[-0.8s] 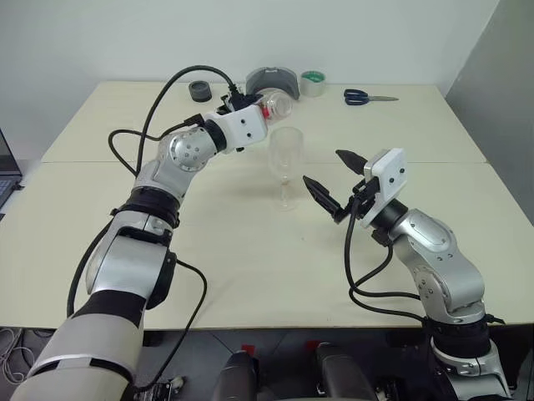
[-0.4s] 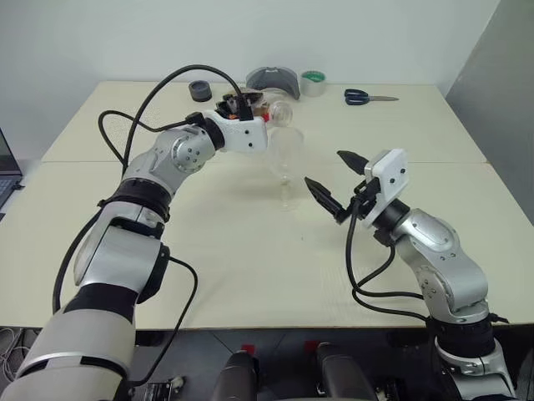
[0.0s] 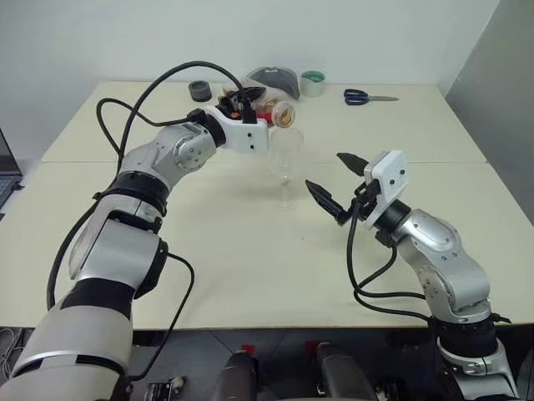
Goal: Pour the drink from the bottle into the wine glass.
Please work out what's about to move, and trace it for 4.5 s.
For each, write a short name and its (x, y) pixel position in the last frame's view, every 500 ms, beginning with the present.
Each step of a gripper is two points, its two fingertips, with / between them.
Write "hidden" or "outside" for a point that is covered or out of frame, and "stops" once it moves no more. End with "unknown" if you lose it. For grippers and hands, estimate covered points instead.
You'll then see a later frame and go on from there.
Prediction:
clear plastic drink bottle: (258, 103) (256, 98) (253, 95) (250, 92) (248, 88) (247, 86) (253, 87) (259, 89) (224, 123) (187, 165)
left gripper: (266, 89)/(263, 119) (264, 84)/(260, 116) (263, 81)/(258, 113) (261, 78)/(256, 109) (259, 74)/(254, 105) (258, 71)/(253, 103) (252, 74)/(260, 101) (245, 78)/(270, 99) (208, 115)/(239, 128) (169, 159)/(200, 163)
right gripper: (305, 180)/(337, 154) (304, 184)/(335, 158) (306, 185)/(336, 158) (308, 186)/(337, 159) (311, 186)/(338, 158) (311, 185)/(337, 157) (310, 187)/(336, 159) (308, 190)/(335, 160) (287, 202)/(311, 169) (264, 216)/(285, 180)

